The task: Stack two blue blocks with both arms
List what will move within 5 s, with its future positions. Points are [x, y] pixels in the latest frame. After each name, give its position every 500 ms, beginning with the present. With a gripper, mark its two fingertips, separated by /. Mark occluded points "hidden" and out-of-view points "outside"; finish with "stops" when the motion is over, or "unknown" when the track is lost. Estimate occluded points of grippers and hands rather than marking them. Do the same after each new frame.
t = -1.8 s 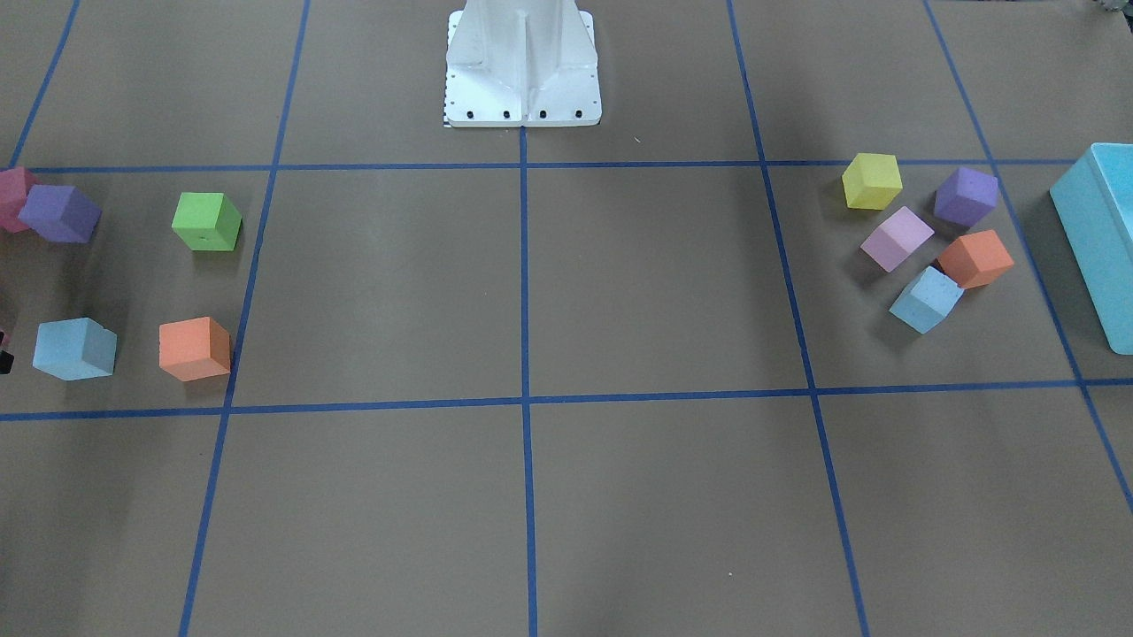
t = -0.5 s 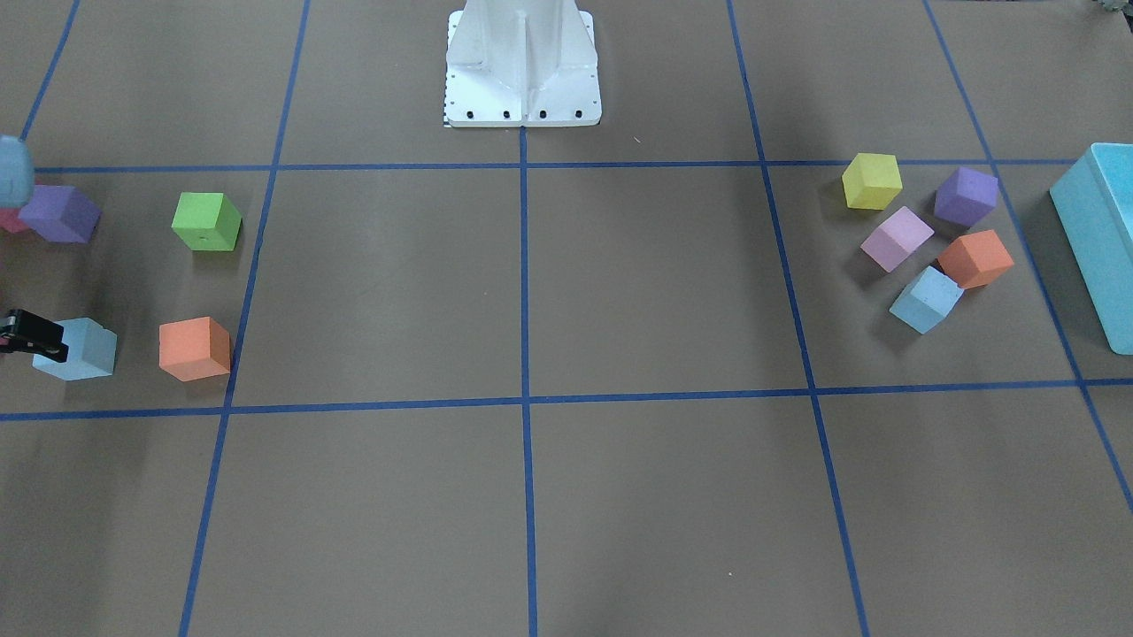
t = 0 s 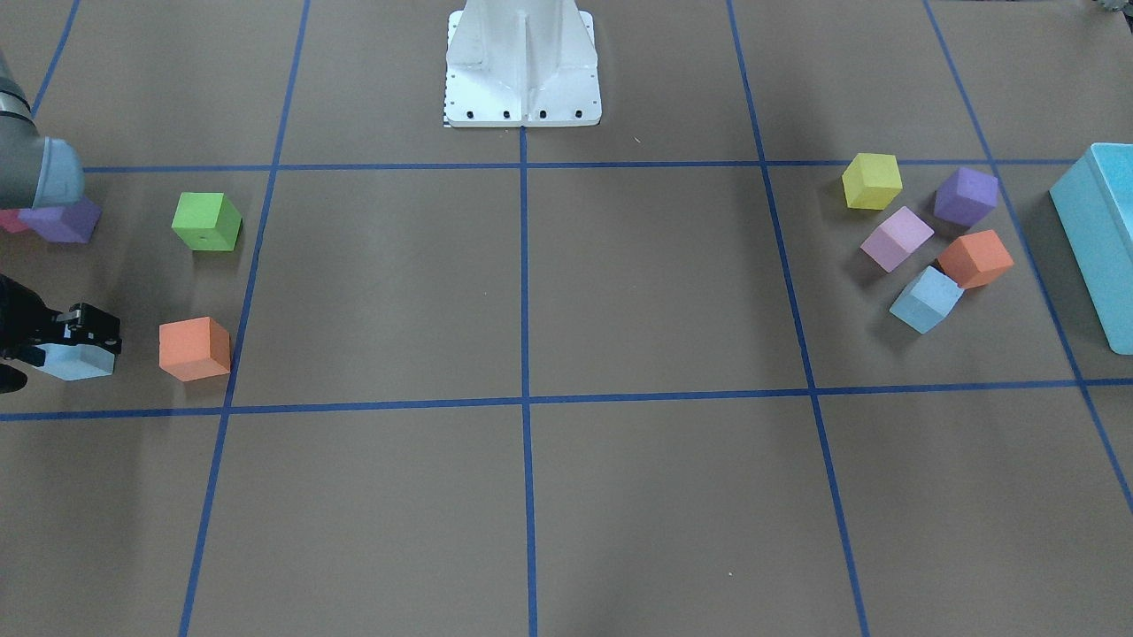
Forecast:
light blue block: [74, 349] [74, 349] [74, 349] [75, 349] [76, 350] [77, 350] [82, 349] [97, 343] [156, 319] [262, 279] [355, 253]
robot's left gripper: outside outside outside outside outside outside outside outside outside outside/[1072, 255] [1050, 295]/[986, 293]
robot's right gripper: [117, 347]/[47, 359] [117, 339]/[45, 351] [88, 337]/[14, 351] [84, 341]/[9, 355] [95, 343]/[22, 355] [107, 351]/[37, 363] [110, 356]/[61, 363] [116, 357]/[74, 364] [154, 330]/[108, 336] [269, 292]/[223, 291] [396, 260]/[353, 256]

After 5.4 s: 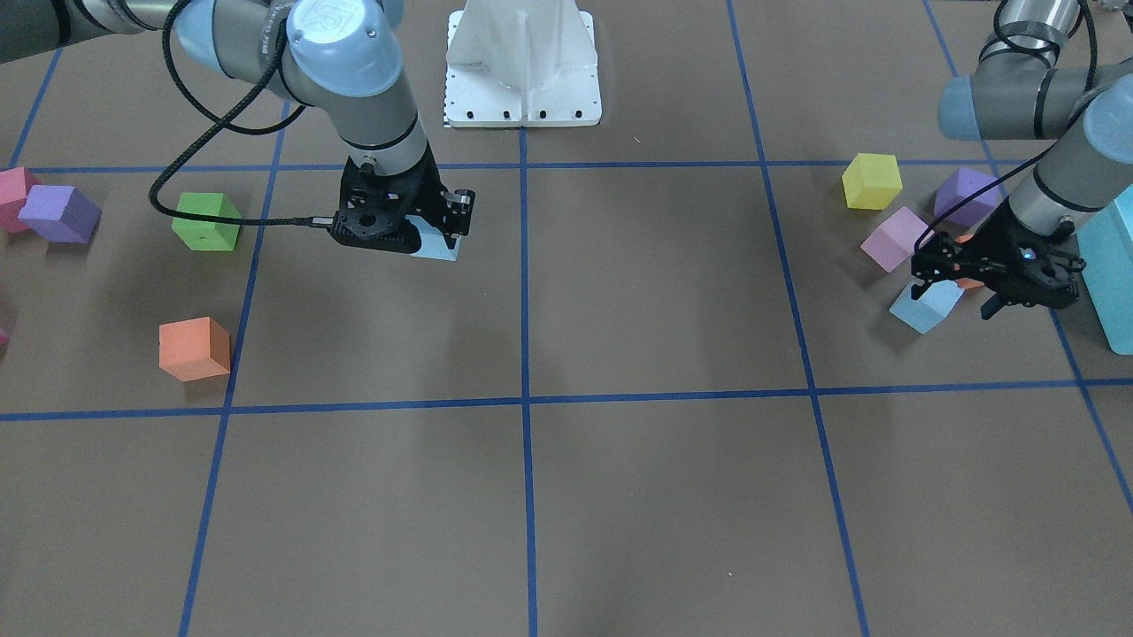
light blue block: [430, 235] [465, 245] [500, 254] [515, 265] [515, 276] [515, 287] stops
light blue block: [926, 299] [926, 299] [926, 299] [926, 299] [926, 299] [926, 299] [926, 299] [926, 299] [867, 300] [802, 299] [675, 276]
robot's left gripper: [981, 315]/[916, 297] [974, 314]/[912, 287] [986, 306]/[925, 278] [990, 301]/[929, 274] [986, 301]/[925, 274] [975, 307]/[916, 280] [961, 313]/[904, 286] [950, 317]/[904, 295] [908, 316]/[875, 301] [824, 305]/[787, 295] [677, 267]/[639, 263]
robot's right gripper: [450, 244]/[409, 239] [487, 235]/[449, 228] [528, 253]/[492, 248] [527, 282]/[489, 281] [544, 293]/[489, 291] [548, 298]/[484, 295] [546, 301]/[481, 298] [543, 303]/[477, 299] [438, 332]/[364, 327] [164, 376]/[71, 377] outside

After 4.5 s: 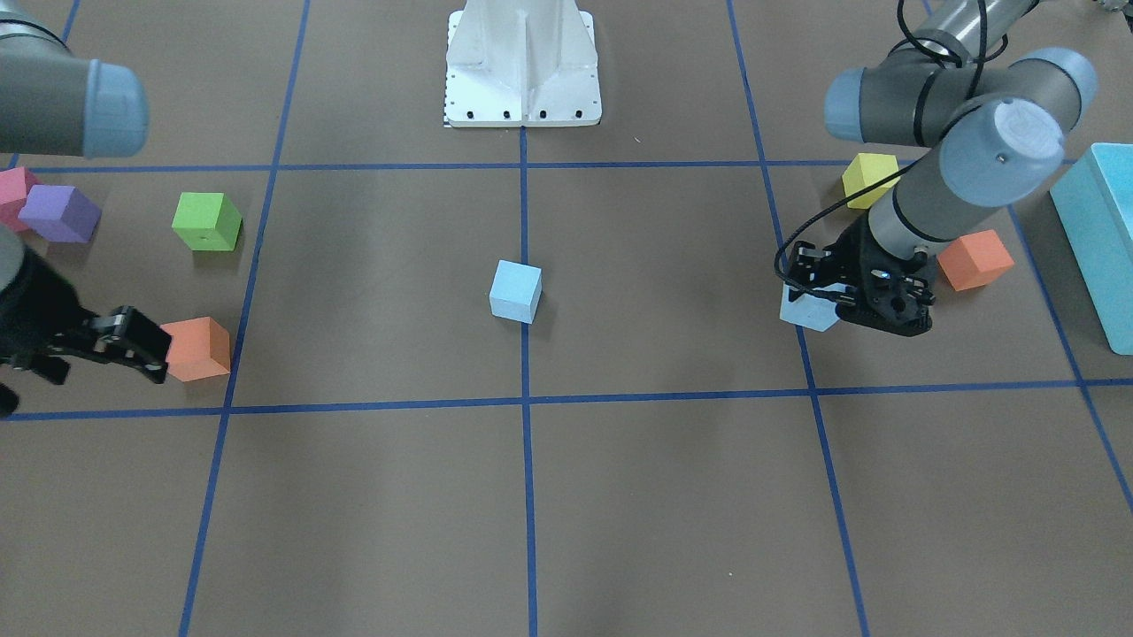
light blue block: [811, 301] [684, 277] [565, 257] [522, 265] stops
robot's left gripper: [833, 308]/[796, 298] [685, 268]/[648, 265] [581, 257]/[543, 257] [539, 268]/[501, 271] [541, 278]/[504, 281] [536, 273]/[499, 275] [540, 271]/[497, 275] [550, 262]/[485, 265] [698, 287]/[623, 282] [1004, 281]/[921, 267] outside/[1126, 196]
robot's right gripper: [182, 374]/[90, 375] outside outside outside outside outside outside outside outside outside outside

